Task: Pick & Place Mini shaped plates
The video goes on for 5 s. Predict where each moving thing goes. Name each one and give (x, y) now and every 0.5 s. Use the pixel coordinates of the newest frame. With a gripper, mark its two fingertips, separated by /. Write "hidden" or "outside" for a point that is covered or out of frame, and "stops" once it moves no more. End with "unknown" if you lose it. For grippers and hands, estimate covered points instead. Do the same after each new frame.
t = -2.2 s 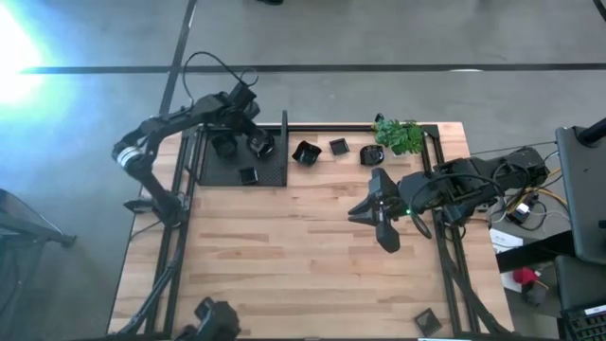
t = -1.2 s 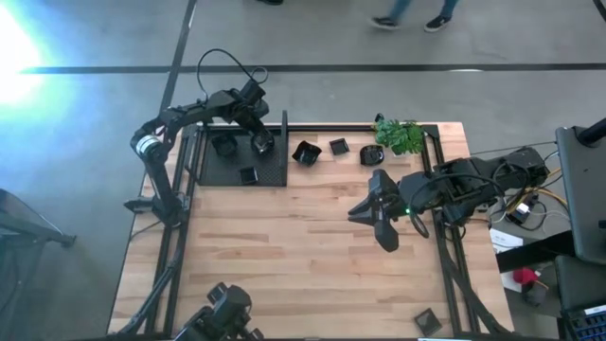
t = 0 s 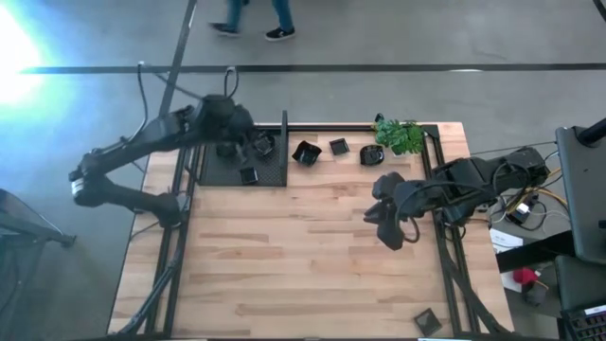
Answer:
small black square dish: (428, 322) (428, 322) (428, 322) (428, 322) (428, 322) (428, 322) (428, 322) hidden hidden (416, 321) (394, 293)
robot's left gripper: (258, 128)/(259, 132) (260, 171)/(261, 176) (264, 187)/(265, 192) (269, 188)/(269, 193) stops
robot's right gripper: (364, 221)/(365, 217) (392, 246)/(394, 243) (416, 280)/(419, 278) (431, 300)/(434, 297) (426, 312)/(429, 310) (433, 313)/(436, 311) (432, 315)/(434, 310) (426, 317)/(424, 311) (425, 316)/(424, 310) (424, 314)/(424, 314) (404, 297)/(404, 297)

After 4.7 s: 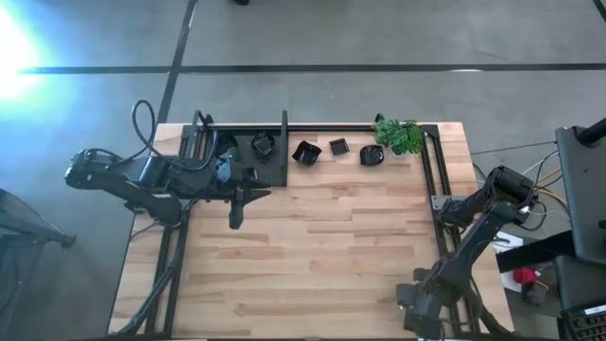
small black square dish: (416, 321) (379, 275) (344, 223) (323, 192) (322, 190) (322, 190) (322, 190) (321, 191) (321, 191) (280, 184) (252, 179)
robot's left gripper: (270, 186)/(271, 191) (270, 188)/(270, 194) (277, 191)/(277, 196) (303, 188)/(305, 194) (312, 183)/(314, 188) (310, 178)/(313, 183) (313, 182)/(315, 186) (315, 185)/(315, 186) (314, 185)/(314, 185) (285, 174)/(285, 174) (240, 165)/(240, 165)
robot's right gripper: (420, 316)/(420, 316) (389, 271)/(389, 271) (346, 204)/(346, 204) (330, 187)/(330, 187) (331, 187)/(331, 187) (331, 187)/(331, 187) (331, 187)/(331, 187) (330, 187)/(330, 187) (329, 189)/(332, 185) (332, 189)/(337, 180) (337, 188)/(340, 181)

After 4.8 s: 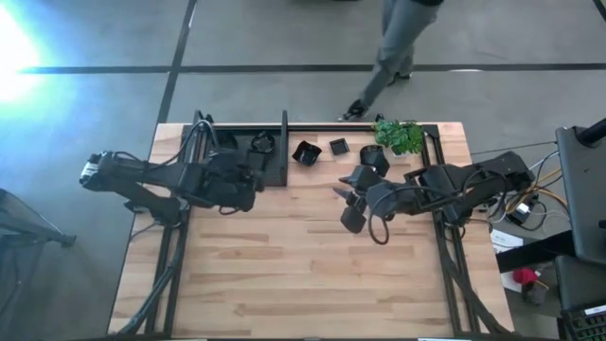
robot's left gripper: (249, 162)/(249, 162) (232, 174)/(232, 174) (240, 182)/(240, 182) stops

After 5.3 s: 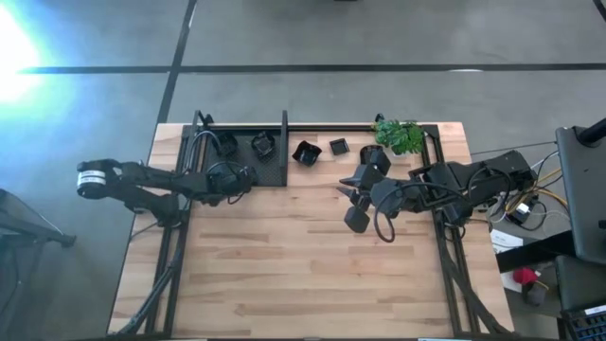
robot's left gripper: (243, 183)/(245, 181) (243, 184)/(246, 182) (243, 184)/(246, 182) (242, 183)/(246, 181) (242, 183)/(246, 181) (242, 179)/(246, 177) (241, 175)/(245, 174) (249, 171)/(252, 173) (258, 193)/(259, 197) (257, 212)/(256, 217) (258, 192)/(258, 197)
robot's right gripper: (338, 188)/(340, 183) (338, 188)/(340, 183) (338, 188)/(339, 184) (338, 188)/(339, 184) (338, 187)/(339, 184) (338, 188)/(339, 184) (337, 186)/(340, 181) (336, 174)/(339, 170) (328, 160)/(332, 158) (318, 154)/(322, 153) (320, 145)/(324, 144)

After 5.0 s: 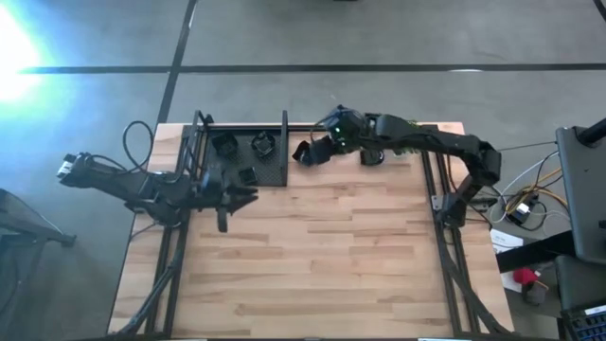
black wavy-edged mini bowl: (307, 153) (307, 153) (307, 153) (307, 153) (307, 153) (307, 155) (312, 145) (314, 131) (297, 150) (289, 159) (286, 162)
robot's left gripper: (258, 192)/(258, 197) (257, 183)/(258, 188) (255, 177)/(257, 182) (255, 178)/(257, 182) (255, 177)/(257, 181) (255, 176)/(256, 180) (254, 176)/(256, 181) (254, 176)/(256, 180) (261, 166)/(264, 171) (273, 156)/(277, 161) (272, 152)/(276, 156)
robot's right gripper: (320, 145)/(324, 144) (324, 140)/(329, 138) (318, 150)/(323, 147) (314, 150)/(319, 147) (314, 153)/(319, 150) (316, 154)/(318, 152) (321, 144)/(321, 144) (329, 127)/(329, 127) (314, 143)/(314, 143) (303, 151)/(303, 151) (300, 154)/(300, 154)

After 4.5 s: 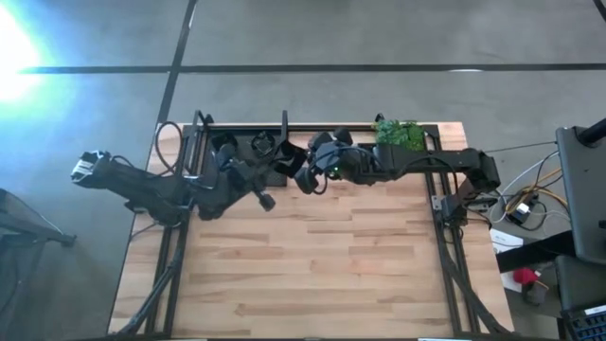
black wavy-edged mini bowl: (289, 159) (286, 162) (284, 164) (270, 160) (254, 154) (239, 149) (227, 148) stops
robot's left gripper: (273, 156)/(277, 161) (272, 152)/(276, 156) (272, 152)/(276, 155) (273, 152)/(273, 152) (260, 143)/(260, 143) (228, 138)/(228, 138) (216, 138)/(216, 138) (221, 136)/(221, 136) stops
robot's right gripper: (303, 151)/(303, 151) (300, 154)/(300, 154) (299, 156)/(299, 156) (297, 160)/(299, 158) (299, 154)/(304, 146) (306, 148)/(311, 140) stops

